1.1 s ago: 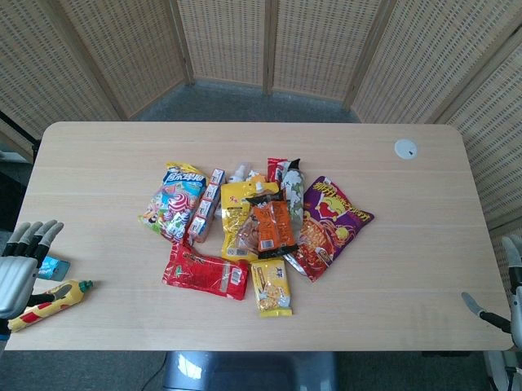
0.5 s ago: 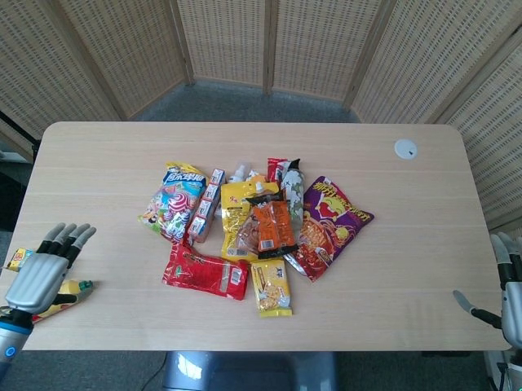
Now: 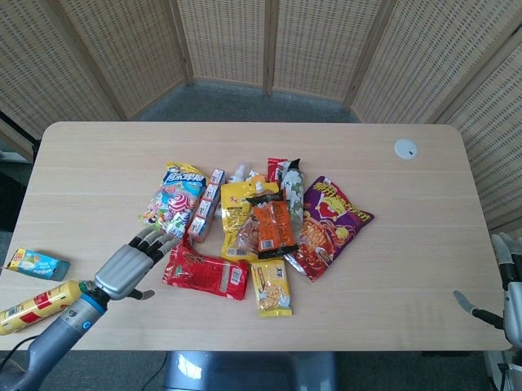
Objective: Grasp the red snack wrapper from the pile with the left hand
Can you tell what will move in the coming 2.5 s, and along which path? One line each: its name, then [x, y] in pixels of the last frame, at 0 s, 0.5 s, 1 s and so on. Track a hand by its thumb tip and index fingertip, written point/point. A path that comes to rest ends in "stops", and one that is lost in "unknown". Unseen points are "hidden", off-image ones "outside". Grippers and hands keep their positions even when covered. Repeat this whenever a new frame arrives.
left hand: [153, 292]/[179, 241] [184, 302]/[212, 255] [194, 299]/[221, 255] [196, 297]/[218, 260] [197, 291]/[212, 268] [199, 275]/[211, 252]

